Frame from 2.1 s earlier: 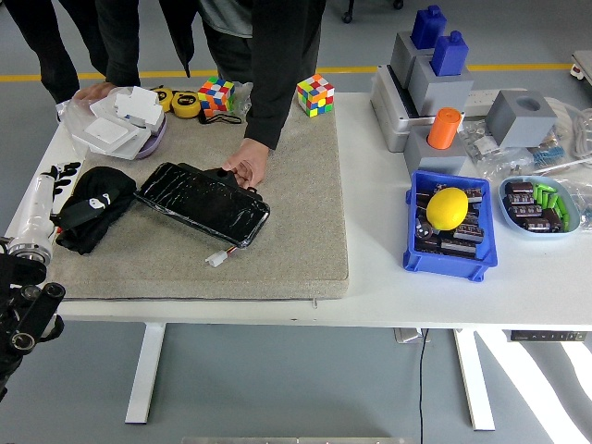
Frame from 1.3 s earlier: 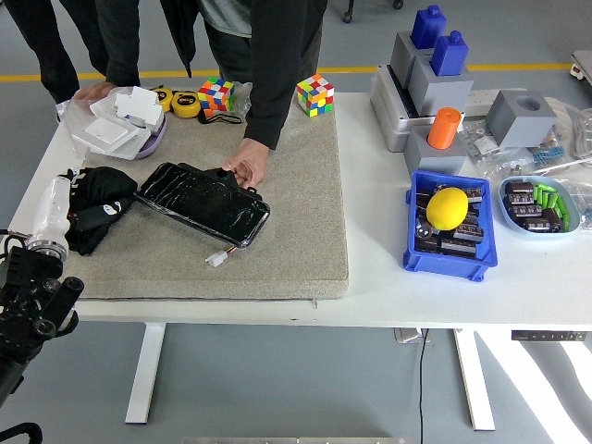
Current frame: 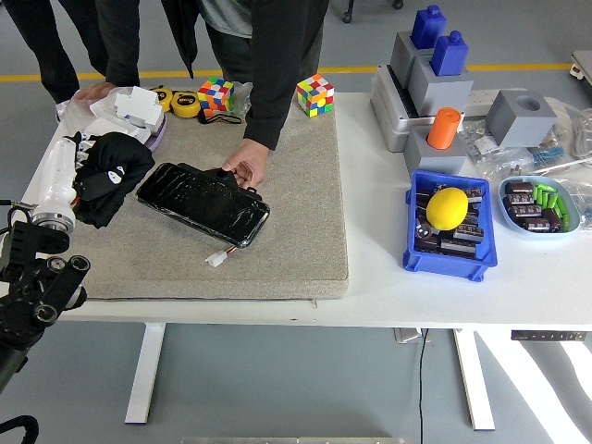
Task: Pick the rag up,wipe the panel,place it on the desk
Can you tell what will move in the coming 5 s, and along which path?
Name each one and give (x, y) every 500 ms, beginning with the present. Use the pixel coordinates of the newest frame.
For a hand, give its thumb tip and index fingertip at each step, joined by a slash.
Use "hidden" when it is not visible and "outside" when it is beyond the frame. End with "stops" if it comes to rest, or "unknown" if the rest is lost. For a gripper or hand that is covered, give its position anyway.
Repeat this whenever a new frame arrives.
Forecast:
black rag: (112, 179) (146, 178) (156, 180) (176, 187) (206, 204) (234, 219) (234, 218) (208, 203) (175, 189) (148, 184) (137, 183)
white and black robot hand: (123, 168)/(102, 141) (161, 169)/(141, 138) (172, 171)/(153, 140) (193, 181)/(176, 147) (225, 200)/(211, 164) (255, 216)/(243, 179) (256, 213)/(243, 176) (226, 197)/(210, 162) (190, 182)/(171, 151) (161, 176)/(140, 147) (150, 174)/(127, 146)

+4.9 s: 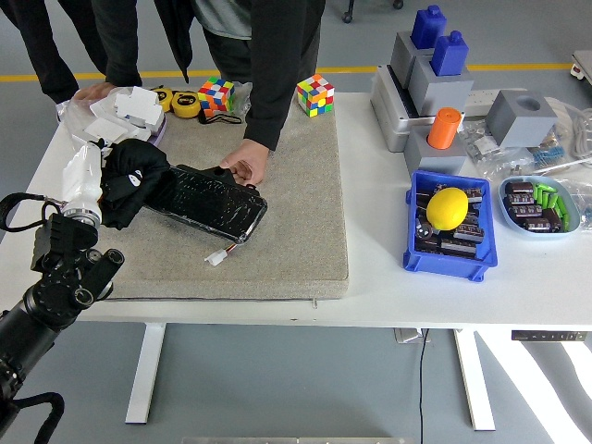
black rag: (130, 182) (165, 185) (208, 202) (232, 217) (221, 207) (187, 192) (147, 184) (131, 184) (154, 188) (199, 199) (230, 214)
white and black robot hand: (142, 173)/(119, 146) (180, 176)/(159, 146) (226, 197)/(209, 163) (253, 214)/(241, 177) (240, 203)/(226, 167) (203, 186)/(185, 153) (161, 176)/(139, 147) (144, 175)/(120, 147) (168, 180)/(147, 150) (217, 194)/(201, 159) (249, 209)/(237, 173)

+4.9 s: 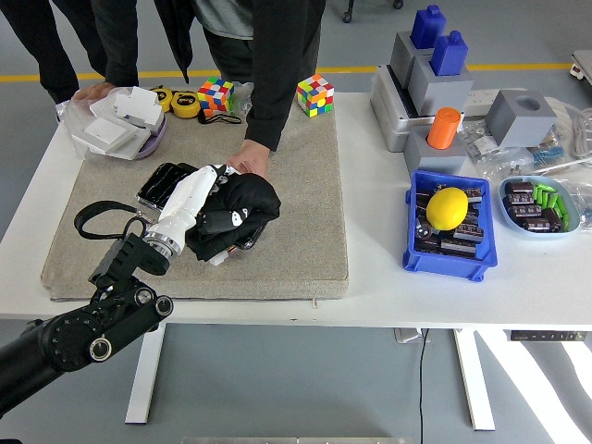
black rag: (231, 216) (223, 208) (202, 192) (164, 183) (131, 185) (97, 189) (98, 204) stops
white and black robot hand: (251, 211)/(239, 174) (241, 203)/(228, 167) (219, 187)/(204, 154) (178, 175)/(158, 146) (143, 176)/(119, 150) (107, 179)/(82, 155) (112, 195)/(88, 170) (105, 193)/(61, 156) (90, 153)/(41, 124) (37, 117)/(9, 114) (23, 117)/(2, 119)

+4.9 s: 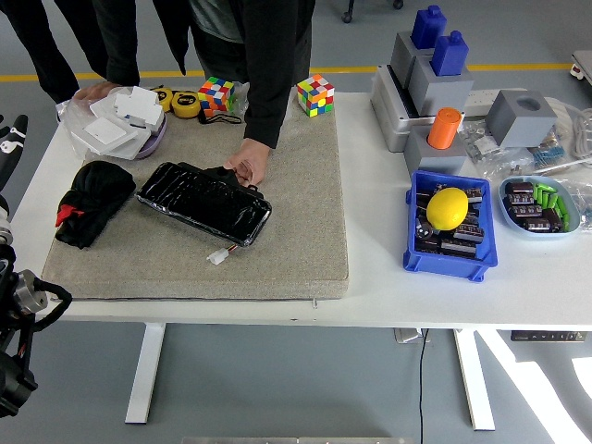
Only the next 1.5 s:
white and black robot hand: (23, 117)/(2, 117) (22, 121)/(3, 123) (23, 107)/(5, 108) (25, 102)/(7, 103)

